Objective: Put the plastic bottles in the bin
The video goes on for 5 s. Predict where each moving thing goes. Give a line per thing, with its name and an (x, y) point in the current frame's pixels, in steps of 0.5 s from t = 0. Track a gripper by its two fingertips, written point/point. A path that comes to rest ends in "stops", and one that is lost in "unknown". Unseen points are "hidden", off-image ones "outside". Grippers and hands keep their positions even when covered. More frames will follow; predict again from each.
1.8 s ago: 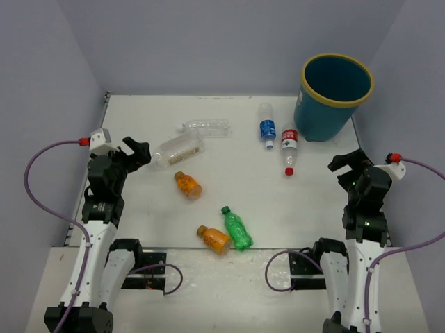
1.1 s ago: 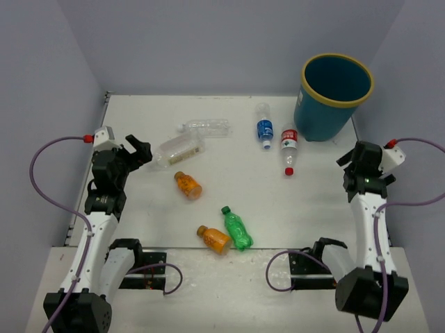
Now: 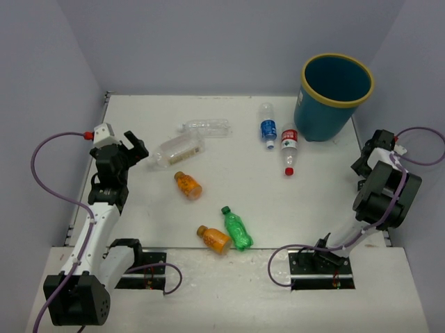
clear bottle with black cap: (365, 171) (349, 138) (333, 105) (346, 61) (348, 58) (347, 57) hidden hidden hidden hidden hidden
robot's left gripper: (118, 152)/(141, 141) (117, 152)/(140, 141) (122, 153)/(144, 142) (127, 153)/(148, 142) (127, 152)/(148, 141) (126, 151)/(147, 140) (121, 150)/(143, 139) (122, 151)/(144, 140) (132, 153)/(153, 144) (156, 178)/(176, 171) (159, 188)/(179, 181)
robot's right gripper: (361, 176)/(379, 190) (356, 172)/(367, 182) (315, 103)/(330, 105) (352, 42)/(365, 54) (355, 30)/(369, 43) (346, 35)/(360, 45) (345, 27)/(367, 44) (320, 31)/(349, 41) (267, 109)/(293, 108) (229, 201)/(249, 193) (226, 235)/(247, 226)

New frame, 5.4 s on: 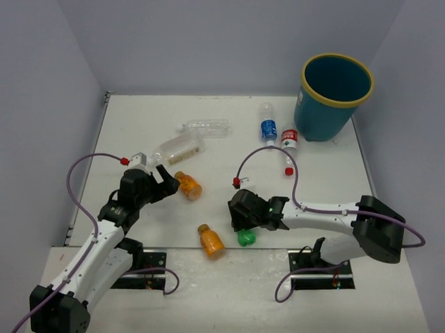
green bottle: (244, 224) (268, 148) (306, 73) hidden hidden hidden hidden hidden hidden hidden hidden
red-label bottle: (289, 148) (289, 148) (289, 148) (289, 148) (289, 148) (289, 148) (289, 148) (289, 148) (292, 148) (301, 127) (318, 76)
robot's left gripper: (159, 190)/(178, 182) (157, 183)/(177, 175) (150, 169)/(170, 159) (157, 171)/(178, 164) (164, 175)/(185, 169) (170, 187)/(192, 180) (169, 182)/(190, 175) (165, 180)/(187, 173) (164, 178)/(186, 171) (162, 175)/(185, 168) (161, 170)/(185, 165)
robot's right gripper: (233, 224)/(247, 220) (262, 127)/(277, 130) (313, 54)/(327, 63) (339, 51)/(353, 70) (335, 47)/(353, 67) (307, 75)/(334, 86) (282, 137)/(306, 143) (280, 155)/(302, 163) (288, 159)/(294, 161) (296, 143)/(303, 145) (314, 61)/(321, 64)

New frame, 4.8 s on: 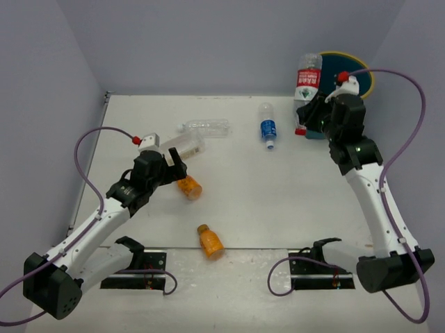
red-label bottle: (307, 91) (341, 46) (357, 36) hidden (331, 92) stops
large clear bottle: (178, 150) (178, 150) (178, 150) (178, 150) (178, 150) (178, 150) (179, 152) (178, 135) (220, 133) (239, 166) (256, 147)
robot's left gripper: (162, 171)/(185, 166) (160, 163)/(184, 159) (160, 160)/(184, 156) (158, 159)/(183, 155) (171, 140)/(191, 154) (175, 133)/(189, 150) (176, 145)/(187, 160) (175, 128)/(186, 144) (216, 127)/(224, 148) (240, 166)/(239, 186) (242, 159)/(242, 183)
robot's right gripper: (301, 109)/(309, 112) (329, 50)/(336, 56) (339, 46)/(349, 61) (335, 41)/(350, 64) (291, 79)/(315, 90) (299, 111)/(324, 120) (300, 121)/(325, 130) (290, 126)/(315, 130) (245, 165)/(254, 147) (240, 182)/(242, 158) (237, 172)/(243, 154)

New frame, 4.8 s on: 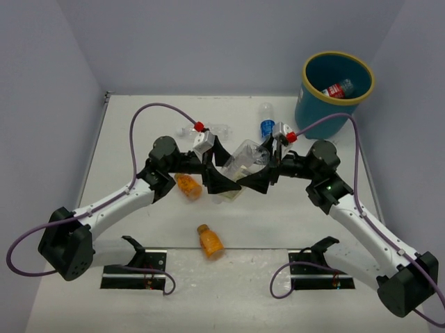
large clear bottle: (241, 170) (285, 102) (326, 38) (336, 42) hidden (339, 89) stops
orange juice bottle: (211, 242) (211, 242) (211, 242) (211, 242) (211, 242) (211, 242) (211, 242) (211, 242) (229, 210) (257, 161) (290, 114)
robot's left gripper: (242, 166)/(241, 185) (236, 141)/(244, 164) (187, 129)/(210, 135) (166, 135)/(191, 136) (161, 138)/(186, 139) (161, 144)/(186, 143) (149, 160)/(174, 153) (146, 176)/(169, 167) stops
robot's right gripper: (237, 179)/(240, 160) (243, 147)/(255, 135) (314, 29)/(338, 40) (328, 34)/(348, 46) (326, 56)/(347, 70) (304, 42)/(332, 54) (245, 145)/(270, 141) (202, 239)/(222, 223) (208, 249)/(219, 240) (221, 219)/(235, 214) (286, 87)/(302, 93)

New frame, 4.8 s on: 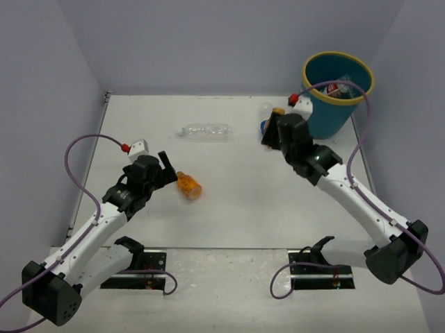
orange juice bottle: (276, 128) (319, 86) (345, 61) hidden hidden hidden hidden hidden hidden hidden hidden
orange juice bottle: (188, 186) (188, 186) (188, 186) (188, 186) (188, 186) (187, 187) (184, 185) (184, 181) (187, 178) (192, 177) (216, 145)
robot's left gripper: (150, 178)/(173, 169) (144, 170)/(168, 161) (146, 162)/(170, 154) (143, 167)/(167, 157) (142, 170)/(165, 159) (141, 172)/(165, 162) stops
robot's right gripper: (267, 130)/(282, 133) (320, 49)/(334, 57) (322, 66)/(344, 77) (283, 67)/(309, 69) (198, 171)/(215, 159) (178, 194)/(195, 182) (182, 196)/(202, 187) (178, 189)/(199, 182) (173, 186)/(195, 184) (177, 175)/(200, 177) (197, 176)/(212, 176)

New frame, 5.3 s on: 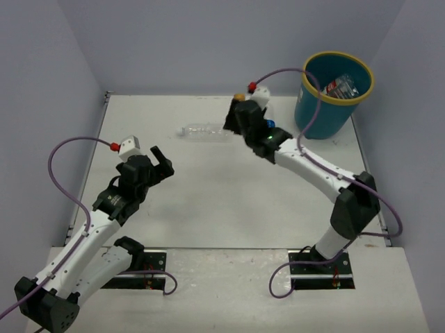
orange juice bottle: (239, 113) (333, 47) hidden (317, 88) (317, 89) (317, 89) (317, 89) (317, 89) hidden (317, 89) (317, 90)
blue-label bottle: (268, 126) (268, 126) (268, 126) (268, 126) (268, 126) (269, 126) (282, 97) (338, 33) (338, 47) hidden (330, 78)
robot's left gripper: (147, 172)/(169, 161) (154, 163)/(177, 153) (154, 162)/(177, 153) (146, 160)/(168, 148) (129, 146)/(149, 132) (128, 141)/(148, 128) (127, 143)/(148, 130) (125, 146)/(146, 134) (125, 145)/(146, 133) (127, 146)/(147, 135) (132, 149)/(152, 138)
robot's right gripper: (229, 118)/(245, 121) (321, 49)/(334, 62) (320, 61)/(337, 79) (286, 69)/(309, 79) (262, 108)/(284, 112) (259, 131)/(277, 133) (268, 110)/(277, 111) (331, 27)/(342, 33) (328, 54)/(342, 62) (308, 57)/(334, 64) (229, 108)/(243, 87)

